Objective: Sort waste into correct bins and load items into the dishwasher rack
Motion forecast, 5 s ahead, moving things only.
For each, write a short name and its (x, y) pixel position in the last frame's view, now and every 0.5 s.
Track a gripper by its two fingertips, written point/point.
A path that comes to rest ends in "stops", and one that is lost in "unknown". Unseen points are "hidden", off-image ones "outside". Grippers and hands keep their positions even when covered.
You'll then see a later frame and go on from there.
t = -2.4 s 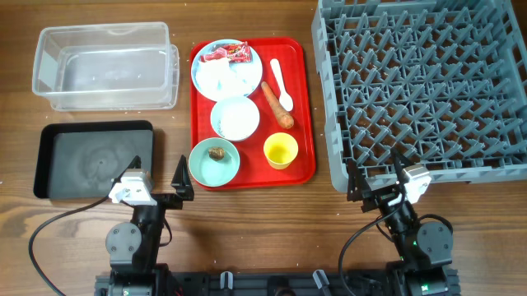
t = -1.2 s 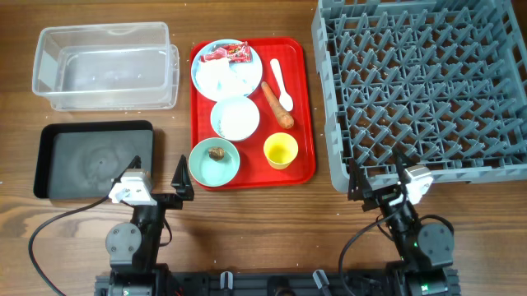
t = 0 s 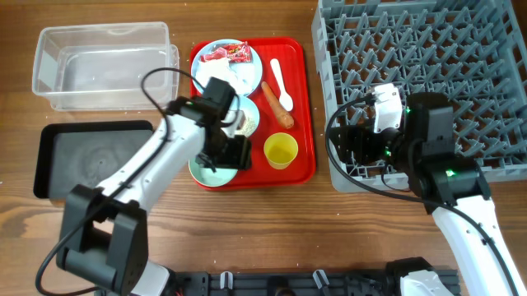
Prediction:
mint green bowl: (214, 162) (213, 162) (180, 158) (128, 152) (95, 142) (88, 141) (81, 139) (115, 145) (159, 153) (203, 161) (212, 163)
brown food scrap: hidden hidden hidden (143, 154) hidden hidden (48, 179) (49, 180) stops
robot's left gripper: (225, 164)/(249, 165) (230, 165)/(239, 166) (230, 167)/(231, 167) (121, 138)/(121, 138) (81, 121)/(81, 121) (73, 117)/(73, 117) (67, 130)/(67, 130) (185, 108)/(185, 108) (232, 147)/(232, 147) (222, 157)/(242, 159) (242, 114)/(259, 121)

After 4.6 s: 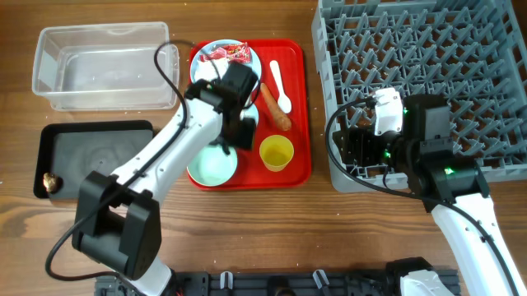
light blue bowl: (232, 118) (232, 118) (231, 118) (190, 120) (154, 123) (121, 127) (94, 130) (93, 129) (179, 89) (219, 110) (224, 118)
white rice: hidden (235, 123) (233, 124) (190, 124) (156, 135) (127, 154) (104, 168) stops
robot's left gripper: (226, 140)/(248, 143) (243, 118)/(259, 124) (252, 127)/(253, 127) (255, 107)/(255, 107) (145, 120)/(145, 120) (99, 139)/(99, 139) (79, 117)/(79, 117) (78, 116)/(78, 116) (187, 74)/(187, 74) (240, 117)/(241, 117) (223, 78)/(258, 83)

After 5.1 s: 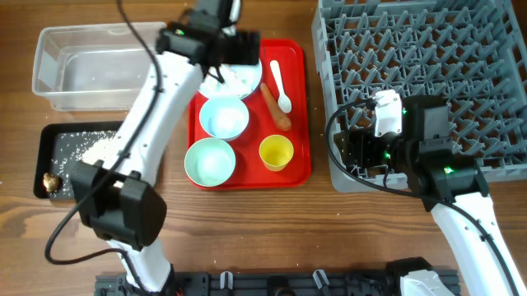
crumpled white napkin: (222, 76) (222, 77) (222, 79) (167, 38) (134, 76) stops
red wrapper: hidden (229, 53) (232, 52) (231, 56) (231, 56) (231, 56) (231, 56) (233, 58) (236, 65) (239, 71) (239, 71)
robot's left gripper: (214, 45)/(255, 48) (210, 77)/(240, 77) (224, 81)/(224, 81) (161, 13)/(161, 13) (108, 69)/(144, 54) (130, 51)/(159, 34) (197, 22)/(237, 17) (210, 51)/(242, 51) (219, 61)/(239, 62) (224, 51)/(244, 67) (230, 63)/(245, 81)

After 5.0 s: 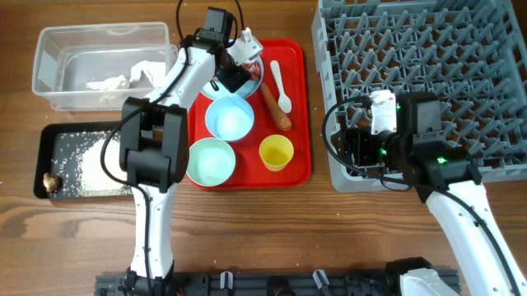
red wrapper: (240, 71) (228, 71) (186, 73) (122, 74) (104, 73) (104, 72) (104, 72) (104, 72) hidden hidden (104, 72)
yellow cup: (277, 152) (277, 152) (277, 152) (277, 152) (277, 152) (277, 152) (277, 152) (278, 160) (260, 107) (259, 87) (268, 86)
robot's left gripper: (229, 63)/(245, 82) (237, 71)/(237, 71) (182, 30)/(182, 30) (112, 57)/(149, 43) (187, 81)/(224, 76) (204, 100)/(243, 97) (233, 118)/(255, 121) (268, 158)/(269, 158) (256, 110)/(256, 110) (254, 81)/(254, 81) (269, 89)/(269, 89)
robot's right gripper: (333, 139)/(368, 133) (333, 139)/(368, 133) (333, 139)/(368, 133) (332, 135)/(367, 130) (326, 124)/(359, 117) (326, 124)/(356, 118) (319, 128)/(352, 127) (319, 131)/(352, 129) (300, 123)/(329, 116) (279, 108)/(292, 79) (273, 105)/(280, 84)

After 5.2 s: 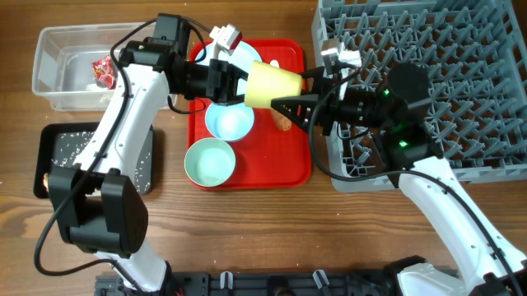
yellow cup: (273, 86) (336, 66) (367, 85) (391, 117) (389, 149) (383, 161) stops
carrot: (277, 108) (277, 108) (277, 108) (277, 108) (277, 108) (277, 108) (277, 108) (277, 108) (276, 111) (267, 112) (162, 119)
robot's left gripper: (269, 90)/(269, 89) (231, 88)/(249, 86) (214, 78)/(241, 82) (203, 78)/(234, 79) (203, 81)/(234, 81) (203, 83)/(234, 83) (220, 91)/(257, 88) (262, 110)/(289, 103) (278, 112)/(281, 111) (272, 109)/(276, 108) (158, 119)/(162, 116)
robot's right gripper: (273, 103)/(279, 83) (333, 78)/(345, 73) (367, 71)/(392, 71) (387, 118)/(416, 121) (383, 149)/(411, 154) (368, 113)/(409, 118) (332, 87)/(373, 86) (348, 93)/(389, 95) stops

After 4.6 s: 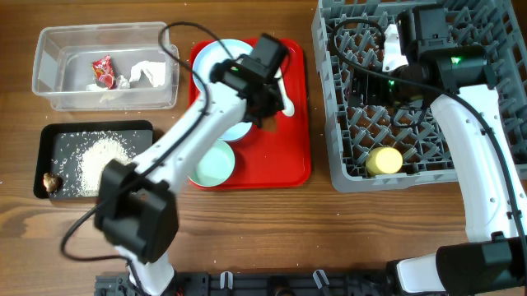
light blue bowl: (229, 118) (229, 118) (229, 118) (229, 118) (229, 118) (229, 118) (229, 118) (261, 92) (301, 59) (340, 27) (371, 25)
carrot: (262, 110) (137, 122) (116, 165) stops
robot's left gripper: (264, 108)/(268, 107) (140, 123)/(143, 120) (119, 168)/(120, 164) (117, 179)/(125, 152) (104, 176)/(118, 139) (107, 177)/(131, 144) (194, 128)/(229, 122) (167, 126)/(201, 115) (151, 129)/(189, 113) stops
robot's right gripper: (348, 93)/(390, 95) (347, 90)/(389, 93) (347, 90)/(390, 92) (347, 90)/(390, 92) (347, 90)/(390, 92) (347, 91)/(390, 93) (334, 76)/(375, 78) (240, 99)/(265, 99) (253, 117)/(254, 117) (348, 40)/(348, 40) outside

